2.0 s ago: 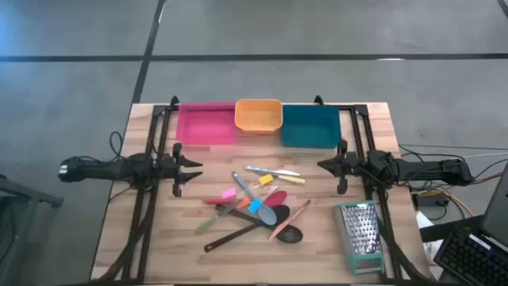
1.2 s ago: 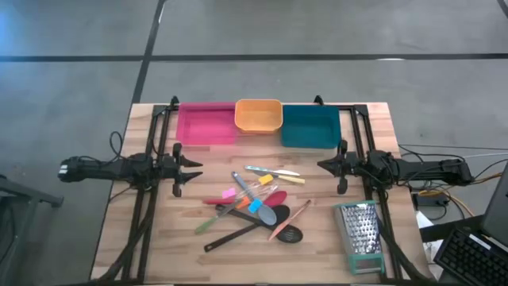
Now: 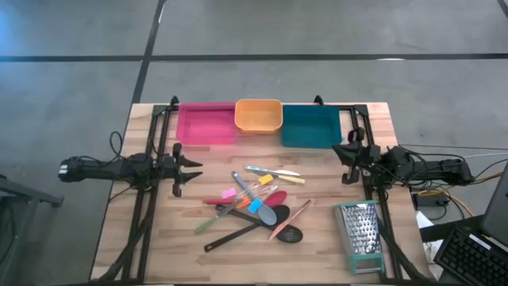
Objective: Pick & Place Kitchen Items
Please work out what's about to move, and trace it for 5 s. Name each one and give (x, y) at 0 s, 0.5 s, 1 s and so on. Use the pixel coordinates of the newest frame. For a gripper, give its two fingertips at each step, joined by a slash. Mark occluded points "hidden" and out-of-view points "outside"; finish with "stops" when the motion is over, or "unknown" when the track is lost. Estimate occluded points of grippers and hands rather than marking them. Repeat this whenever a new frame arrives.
robot's right gripper: (332, 145)/(332, 145) (336, 150)/(336, 150) (300, 169)/(300, 169) (301, 195)/(301, 195) (303, 205)/(303, 205) (300, 214)/(297, 206) (300, 218)/(297, 211) (298, 218)/(296, 213) (296, 215)/(296, 214) (301, 213)/(301, 213) (301, 182)/(301, 182)

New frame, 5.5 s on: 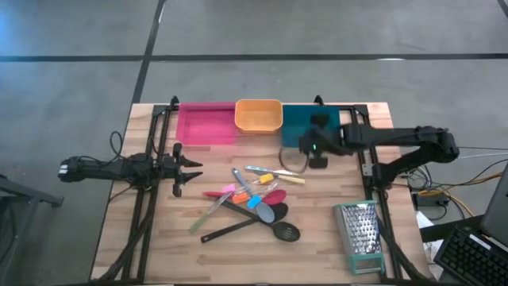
pink knife: hidden hidden (316, 122) (311, 128) stops
robot's right gripper: (307, 137)/(307, 136) (317, 121)/(318, 121) (319, 125)/(319, 125) (314, 133)/(314, 133) (313, 135)/(314, 133) (312, 134)/(315, 128) (310, 127)/(312, 123) (306, 145)/(306, 143) (289, 174)/(288, 172) (278, 186)/(277, 181) (272, 192)/(270, 185)

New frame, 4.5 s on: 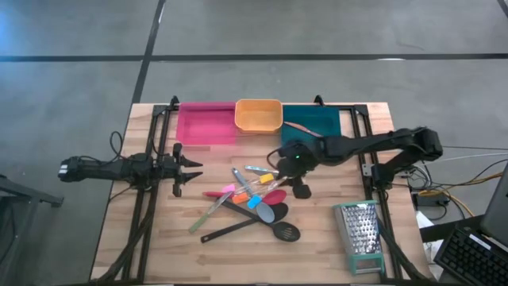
orange silicone brush: (252, 193) (252, 193) (252, 193) (252, 193) (252, 193) (252, 193) (252, 192) (252, 192) (252, 189) (250, 164) (250, 143)
robot's right gripper: (278, 186)/(277, 181) (272, 192)/(270, 185) (269, 192)/(267, 185) (268, 189)/(267, 183) (268, 191)/(267, 184) (266, 194)/(265, 186) (267, 193)/(266, 189) (267, 192)/(266, 189) (269, 188)/(268, 185) (271, 169)/(270, 166) (265, 139)/(266, 136)

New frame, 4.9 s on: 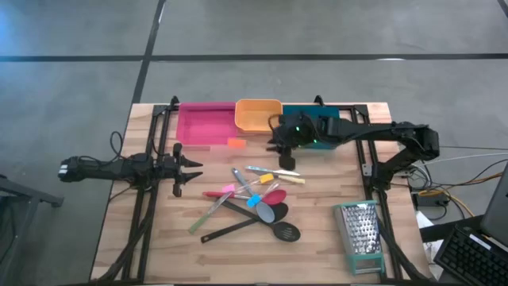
orange silicone brush: (249, 145) (252, 135) (255, 125) (258, 115) (260, 118) stops
robot's right gripper: (267, 147)/(267, 144) (266, 120)/(267, 118) (270, 120)/(272, 118) (268, 122)/(269, 120) (269, 125)/(270, 123) (267, 125)/(272, 119) (260, 127)/(263, 122) (284, 144)/(284, 144) (326, 141)/(326, 141) (336, 145)/(336, 145) (328, 155)/(328, 155)

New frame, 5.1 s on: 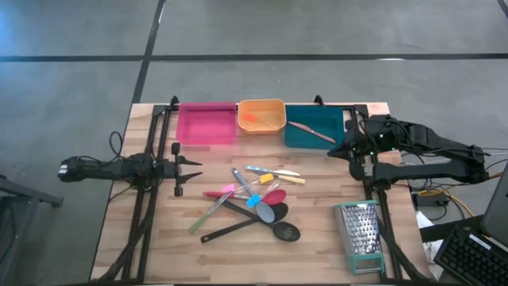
green-handled knife: (210, 211) (210, 211) (210, 211) (210, 211) (210, 211) (210, 211) (210, 211) (210, 211) (212, 207) (215, 201) (217, 195)
robot's left gripper: (203, 166)/(203, 174) (203, 166)/(203, 173) (207, 184)/(207, 187) (208, 207)/(208, 208) (203, 216)/(205, 225) (202, 214)/(206, 222) (203, 209)/(208, 217) (207, 210)/(211, 217) (209, 211)/(211, 214) (207, 209)/(208, 211) (212, 195)/(213, 197)

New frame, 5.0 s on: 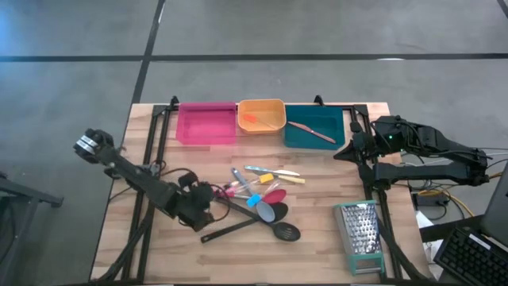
green-handled knife: (217, 195) (249, 184) (256, 176) (262, 170) (267, 163) (269, 160) (269, 160) (273, 154) (290, 127) (299, 120) (304, 126)
robot's left gripper: (212, 195)/(213, 197) (236, 183)/(237, 185) (255, 175)/(255, 178) (260, 165)/(260, 168) (274, 157)/(274, 160) (274, 155)/(275, 158) (274, 155)/(275, 158) (273, 152)/(274, 160) (259, 147)/(262, 158) (249, 144)/(253, 154) (222, 141)/(227, 150)
robot's right gripper: (334, 159)/(334, 159) (329, 155)/(329, 155) (310, 164)/(310, 164) (297, 158)/(297, 158) (284, 164)/(284, 164) (276, 165)/(274, 158) (264, 164)/(263, 158) (271, 161)/(270, 159) (294, 133)/(295, 131) (311, 122)/(311, 120) (317, 129)/(317, 128)

